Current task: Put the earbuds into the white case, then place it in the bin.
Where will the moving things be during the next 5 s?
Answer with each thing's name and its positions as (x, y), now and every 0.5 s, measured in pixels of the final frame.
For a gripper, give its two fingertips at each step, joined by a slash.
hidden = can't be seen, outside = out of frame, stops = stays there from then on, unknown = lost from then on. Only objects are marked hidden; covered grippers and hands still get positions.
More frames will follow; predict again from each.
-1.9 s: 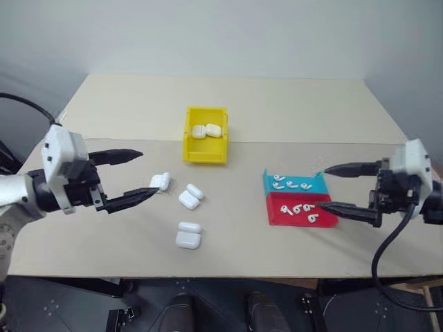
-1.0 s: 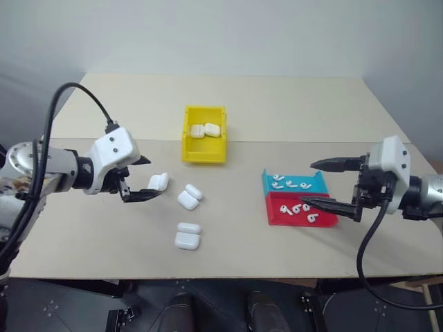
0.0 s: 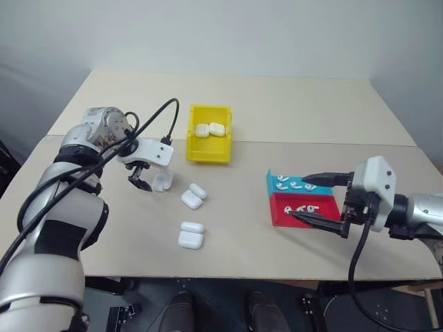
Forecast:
white earbud charging case: (164, 181) (164, 181) (162, 182) (144, 172) (172, 124) (222, 169) (224, 176) stops
white earbud: (291, 211) (291, 211) (284, 208) (284, 208) (289, 211) (286, 210) (284, 209) (284, 209) (284, 209) (284, 209) (282, 205)
left gripper: (163, 171)/(152, 191) (167, 173)/(159, 193) (165, 176)/(158, 193) (149, 169)/(143, 184) (176, 122)/(185, 143) (225, 163)/(233, 192) (227, 169)/(235, 197) stops
right gripper: (301, 179)/(288, 212) (302, 181)/(289, 214) (304, 180)/(290, 214) (301, 169)/(289, 201) (307, 161)/(293, 192) (310, 173)/(302, 205) (305, 196)/(302, 212) (295, 199)/(294, 213) (285, 202)/(286, 214) (282, 205)/(284, 213) (280, 203)/(281, 208)

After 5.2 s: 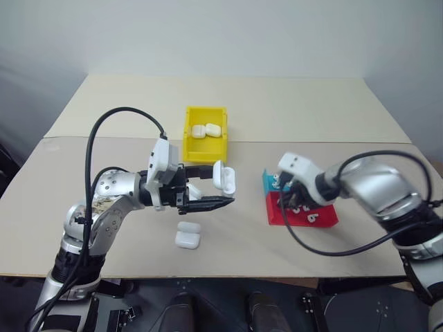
white earbud charging case: (224, 178) (228, 166) (235, 153) (236, 151) (237, 151) (235, 151) (232, 149) (229, 152) (225, 156) stops
white earbud: (280, 203) (265, 153) (242, 130) (240, 132) (240, 135) (239, 145) (237, 142) (233, 146) (228, 149) stops
left gripper: (227, 172)/(235, 200) (232, 159)/(239, 187) (238, 147)/(246, 174) (239, 145)/(248, 172) (240, 145)/(248, 172) (237, 146)/(245, 173) (235, 143)/(243, 170) (232, 146)/(240, 173) (228, 149)/(237, 176) stops
right gripper: (278, 201)/(280, 205) (263, 150)/(260, 156) (241, 125)/(235, 133) (240, 127)/(234, 136) (241, 129)/(234, 138) (246, 129)/(235, 147) (261, 119)/(244, 150) (280, 145)/(274, 170) (270, 169)/(274, 184) (270, 176)/(276, 189) (272, 182)/(276, 190)

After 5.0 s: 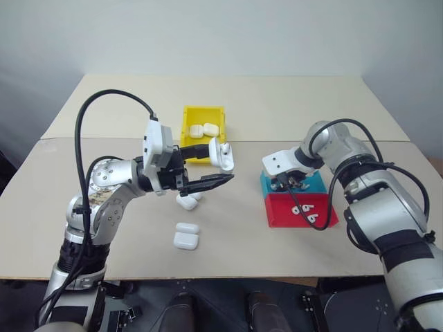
white earbud charging case: (221, 156) (224, 155) (228, 153) (235, 148) (234, 149) (234, 150) (234, 150) (236, 150) (243, 156) (245, 158) (231, 151)
white earbud: (225, 148) (228, 147) (233, 146) (239, 142) (239, 143) (239, 144) (239, 144) (241, 144) (248, 149) (253, 155) hidden
white earbud: (275, 186) (274, 161) (270, 136) (248, 133) (241, 144) (239, 149) (239, 151) (241, 155) (248, 162) (253, 166) hidden
left gripper: (225, 149)/(234, 176) (227, 148)/(236, 175) (231, 147)/(239, 173) (238, 142)/(246, 169) (238, 144)/(247, 170) (238, 145)/(246, 172) (238, 144)/(246, 171) (239, 144)/(248, 171) (245, 149)/(253, 175) (246, 152)/(254, 176) (228, 147)/(238, 162)
right gripper: (272, 182)/(276, 190) (272, 159)/(272, 166) (268, 133)/(265, 141) (249, 129)/(242, 139) (242, 139)/(236, 149) (240, 144)/(234, 154) (241, 144)/(235, 160) (240, 146)/(235, 171) (230, 144)/(227, 157) (227, 150)/(226, 155) (243, 147)/(242, 151)

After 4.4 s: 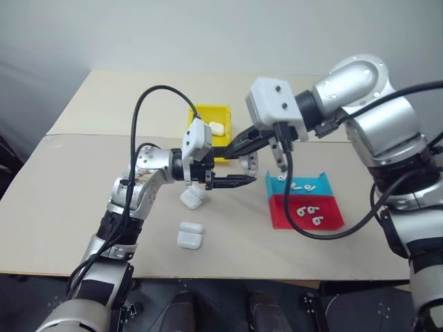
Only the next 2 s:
white earbud charging case: (248, 160) (234, 153) (219, 145) hidden (208, 144)
left gripper: (249, 153)/(257, 179) (231, 148)/(241, 165) (214, 143)/(226, 150) (192, 137)/(215, 143) (173, 121)/(199, 142)
right gripper: (224, 150)/(223, 156) (240, 147)/(239, 152) (256, 145)/(254, 148) (269, 148)/(267, 150) (278, 160)/(276, 163)

